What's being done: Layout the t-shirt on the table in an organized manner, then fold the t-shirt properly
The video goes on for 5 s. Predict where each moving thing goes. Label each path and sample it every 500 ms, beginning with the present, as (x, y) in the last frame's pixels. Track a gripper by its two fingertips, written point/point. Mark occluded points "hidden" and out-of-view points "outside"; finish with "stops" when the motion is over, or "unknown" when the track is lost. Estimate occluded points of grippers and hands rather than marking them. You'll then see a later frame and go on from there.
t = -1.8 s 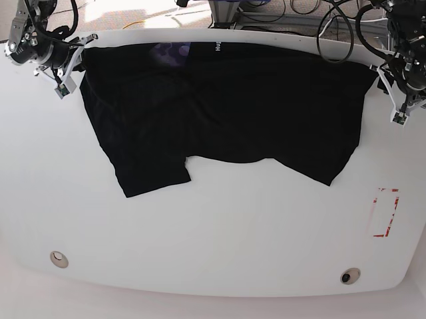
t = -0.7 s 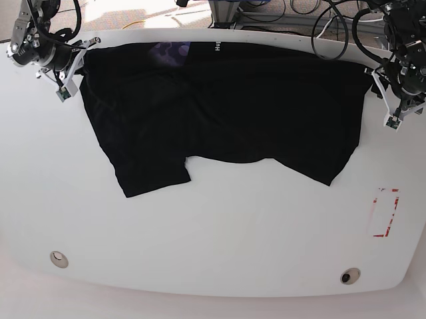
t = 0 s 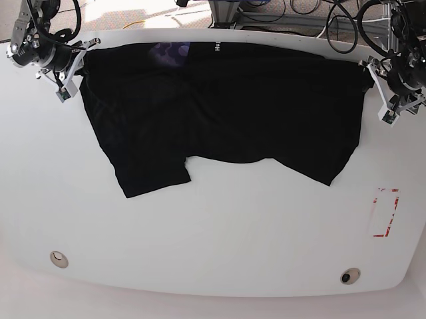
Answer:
black t-shirt: (224, 108) (224, 109) (224, 109) (224, 109) (224, 109) (224, 109) (224, 109) (224, 109) (224, 110) (223, 113) (223, 118)
robot's left gripper: (386, 107)/(362, 93) (389, 107)/(366, 91) (378, 100)/(355, 82) (377, 96)/(356, 78) (367, 94)/(347, 74) (366, 93)/(346, 73) (371, 87)/(353, 70) (367, 88)/(353, 75) (361, 83)/(360, 81) (367, 92)/(365, 91) (370, 118)/(369, 116)

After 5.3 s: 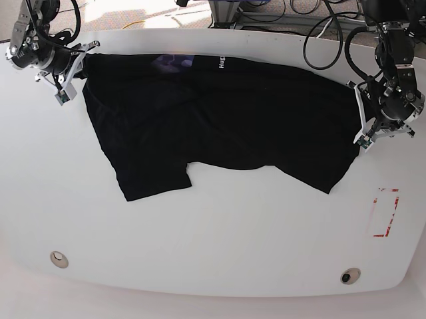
robot's left gripper: (371, 125)/(360, 117) (377, 139)/(359, 125) (375, 125)/(358, 112) (369, 122)/(352, 110) (360, 117)/(358, 115) (372, 123)/(355, 110) (369, 122)/(352, 109) (367, 120)/(353, 111) (361, 116)/(360, 116) (368, 138)/(367, 138) (368, 145)/(368, 144)

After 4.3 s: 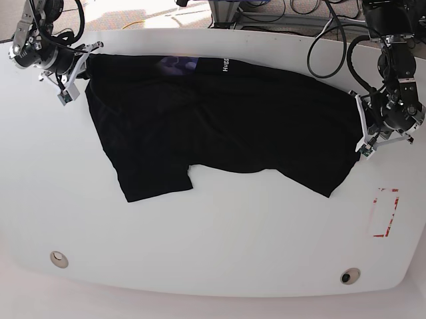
robot's left gripper: (365, 127)/(365, 127) (369, 145)/(368, 145) (366, 145)/(361, 142) (372, 155)/(348, 141) (406, 168)/(378, 155) (394, 155)/(366, 143) (370, 150)/(342, 136) (368, 139)/(341, 126) (369, 135)/(343, 122) (365, 136)/(339, 126) (352, 132)/(345, 129)
robot's right gripper: (95, 77)/(92, 78) (95, 77)/(93, 78) (98, 76)/(95, 77) (98, 75)/(96, 76) (96, 79)/(94, 80) (99, 79)/(86, 85) (101, 79)/(85, 87) (100, 78)/(84, 84) (100, 78)/(84, 84) (91, 82)/(75, 87) (86, 79)/(71, 83)

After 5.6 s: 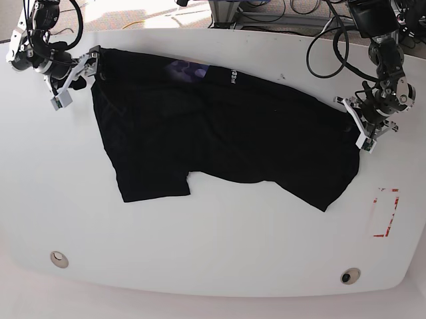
black t-shirt: (222, 128) (222, 128) (222, 128) (225, 121) (224, 112) (220, 102) (221, 99) (221, 98) (224, 93) (220, 98) (220, 98)
robot's left gripper: (352, 132)/(345, 129) (353, 132)/(345, 129) (353, 132)/(346, 129) (355, 121)/(347, 118) (353, 100)/(346, 97) (348, 75)/(341, 71) (354, 71)/(340, 65) (368, 72)/(341, 62) (385, 73)/(351, 58) (423, 107)/(388, 95) outside/(402, 127)
robot's right gripper: (111, 79)/(85, 87) (113, 78)/(90, 85) (114, 75)/(93, 80) (113, 72)/(110, 72) (94, 75)/(91, 76) (91, 67)/(89, 67) (91, 65)/(89, 66) (91, 66)/(88, 67) (91, 67)/(88, 68) (90, 71)/(88, 72) (94, 72)/(83, 77)

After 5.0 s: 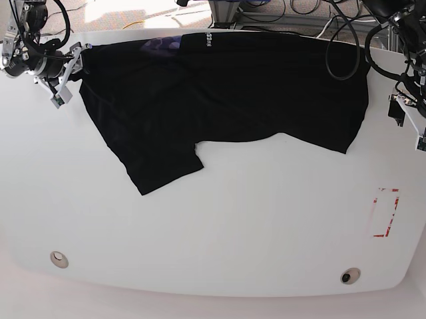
robot's left gripper: outside/(402, 127) outside/(397, 143) (395, 186)/(358, 169) (378, 194)/(341, 174) (379, 193)/(343, 173) (372, 184)/(338, 166) (366, 180)/(332, 162) (357, 173)/(325, 157) (352, 162)/(321, 148) (346, 156)/(324, 146) (335, 152)/(333, 151)
robot's right gripper: (94, 72)/(83, 77) (100, 83)/(73, 101) (109, 137)/(83, 154) (122, 176)/(97, 185) (134, 164)/(111, 169) (148, 153)/(125, 160) (145, 148)/(131, 154) (139, 147)/(136, 148) stops

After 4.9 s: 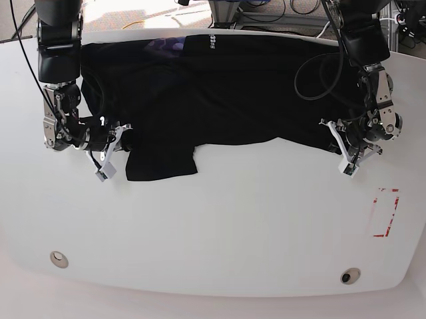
robot's left gripper: (335, 152)/(331, 150) (341, 152)/(340, 152) (345, 158)/(344, 157) (344, 157)/(343, 157) (344, 157)/(343, 157) (344, 157)/(343, 157) (344, 157)/(343, 157) (344, 157)/(343, 157) (344, 157)/(343, 157) (344, 157)/(343, 157) (345, 164)/(344, 163)
robot's right gripper: (139, 147)/(136, 148) (127, 155)/(124, 156) (116, 159)/(114, 160) (133, 158)/(119, 164) (147, 155)/(134, 160) (153, 156)/(139, 160) (149, 157)/(136, 162) (137, 162)/(123, 167) (151, 155)/(137, 159) (147, 154)/(146, 154) (140, 161)/(139, 161)

